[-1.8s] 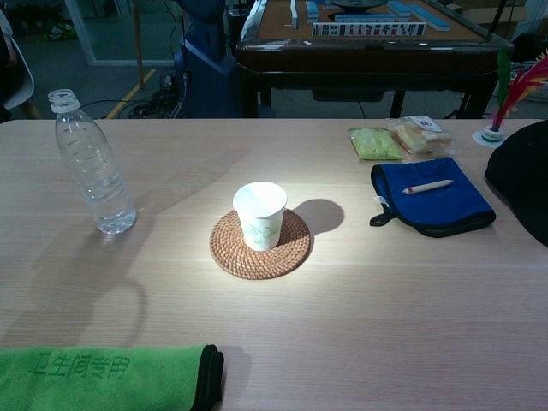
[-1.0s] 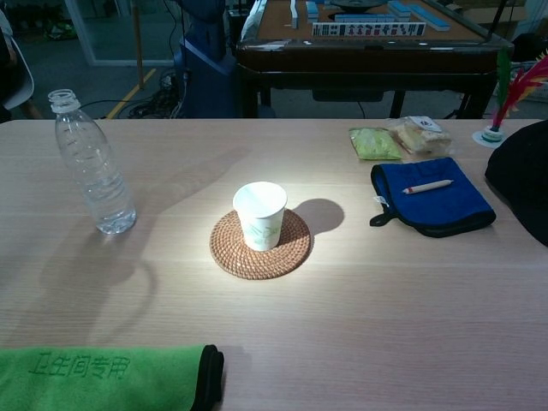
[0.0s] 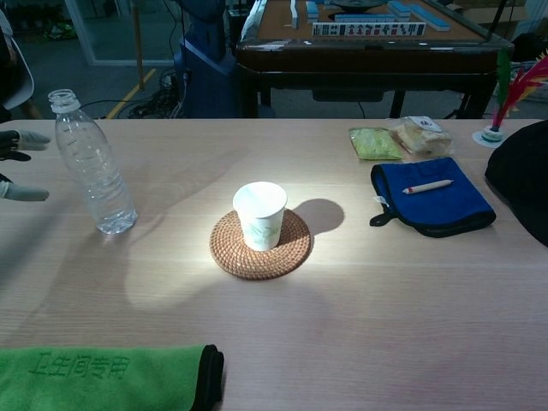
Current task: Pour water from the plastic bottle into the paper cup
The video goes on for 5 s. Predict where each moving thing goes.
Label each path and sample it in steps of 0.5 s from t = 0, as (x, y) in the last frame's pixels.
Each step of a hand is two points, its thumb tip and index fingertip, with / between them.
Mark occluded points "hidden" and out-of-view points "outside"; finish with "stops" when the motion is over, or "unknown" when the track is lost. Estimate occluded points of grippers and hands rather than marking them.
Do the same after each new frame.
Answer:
clear plastic water bottle: (93, 167) (93, 167) (96, 167) (103, 168) (106, 169) (108, 169) (107, 167) (105, 152) (115, 151) (143, 162) (172, 168)
five-fingered robot hand: (48, 195)/(51, 140) (81, 187)/(77, 139) (111, 182)/(103, 140) (123, 186)/(118, 146) (131, 187)/(127, 151) (135, 189)/(126, 154) (138, 182)/(123, 147) (140, 170)/(125, 131) (144, 182)/(139, 134) (165, 194)/(170, 142) (190, 201)/(195, 144)

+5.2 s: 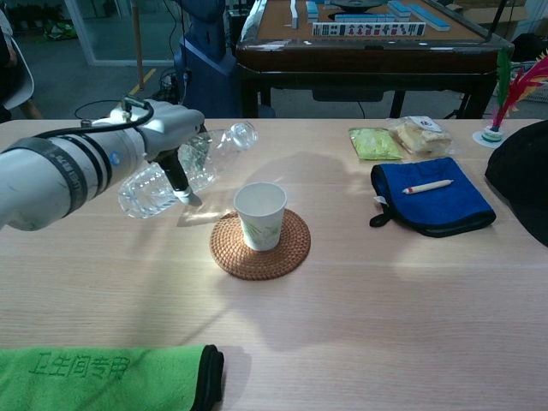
clear plastic water bottle: (185, 170) (193, 168) (187, 168) (179, 167) (166, 164) (160, 164) (157, 164) (157, 163) (157, 162) (160, 163) (169, 173)
five-fingered robot hand: (201, 204)/(207, 146) (202, 201)/(214, 142) (189, 200)/(208, 142) (180, 200)/(202, 143) (168, 200)/(191, 143) (159, 200)/(185, 145) (154, 200)/(183, 147) (156, 199)/(186, 146) (155, 197)/(186, 146) (158, 198)/(189, 146) (167, 207)/(195, 153)

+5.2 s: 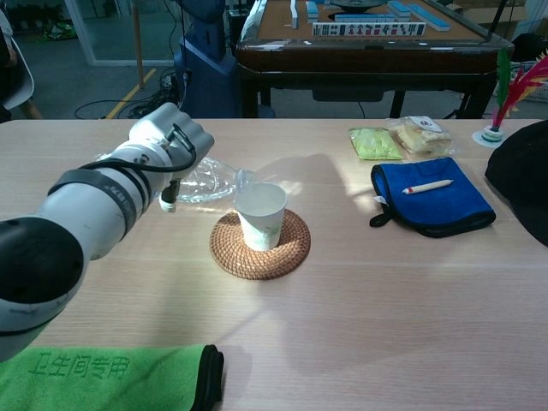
clear plastic water bottle: (173, 177) (182, 180) (164, 164) (127, 149) (88, 142) (81, 163) (81, 170) (86, 175) stops
five-fingered robot hand: (171, 211)/(198, 157) (187, 212)/(203, 153) (186, 193)/(185, 138) (160, 171)/(146, 127) (127, 157)/(103, 122) (118, 175)/(94, 143) (116, 183)/(94, 150) (116, 192)/(93, 153) (100, 198)/(78, 148) (58, 207)/(45, 140) (21, 218)/(18, 136)

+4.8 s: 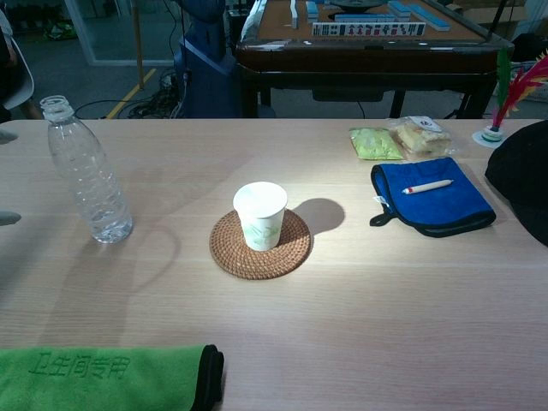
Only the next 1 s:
robot's left hand: (8, 172) outside outside

